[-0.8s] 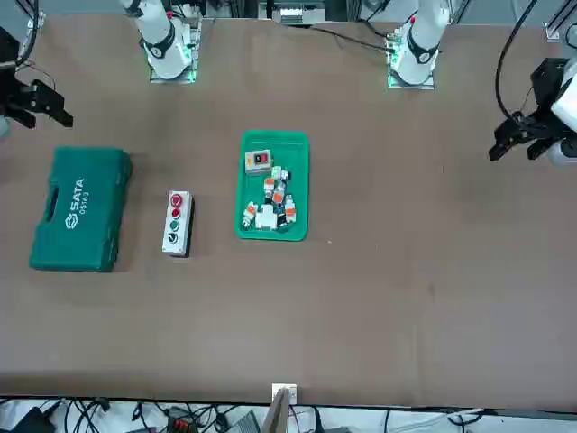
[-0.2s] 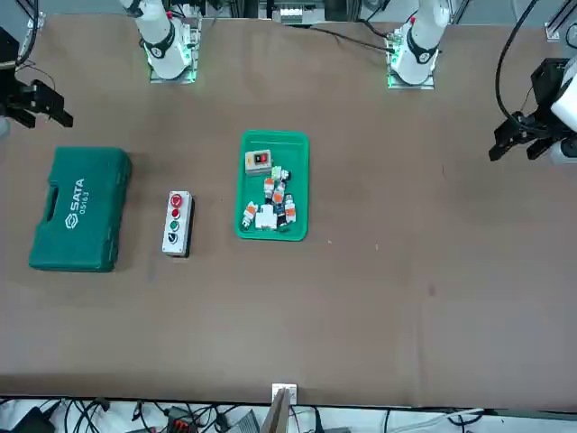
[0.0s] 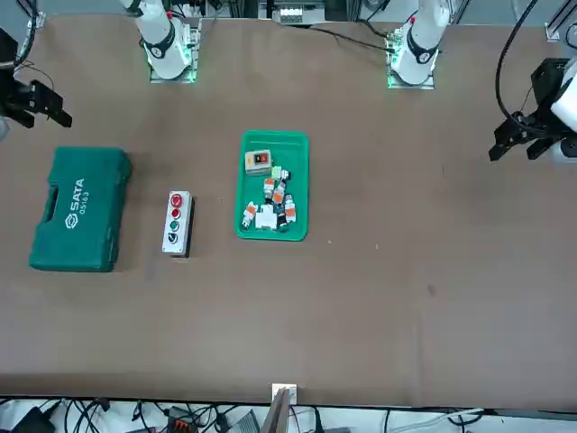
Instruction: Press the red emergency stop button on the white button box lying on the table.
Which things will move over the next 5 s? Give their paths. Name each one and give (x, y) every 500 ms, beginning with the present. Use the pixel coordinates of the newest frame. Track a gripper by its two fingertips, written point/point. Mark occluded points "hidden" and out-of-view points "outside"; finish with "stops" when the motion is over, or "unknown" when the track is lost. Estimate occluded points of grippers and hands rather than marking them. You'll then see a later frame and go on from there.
left gripper: (70, 125)/(32, 126) (64, 127)/(25, 126) (69, 131)/(38, 131) (74, 133)/(55, 133) (80, 133)/(77, 133) (118, 159)/(116, 159) (152, 180)/(150, 180) (168, 191)/(167, 191) (174, 196)/(172, 197) (177, 199)/(175, 200) (178, 201)/(177, 202)

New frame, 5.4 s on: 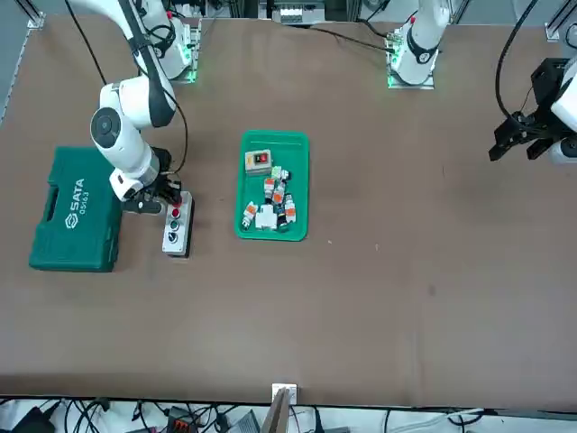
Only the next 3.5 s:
left gripper: (179, 202)/(178, 203) (180, 203)/(179, 204) (167, 197)/(165, 198) (154, 191)/(151, 191) (141, 185)/(137, 185) (99, 167)/(67, 161) (81, 148)/(44, 147) (83, 149)/(46, 149)

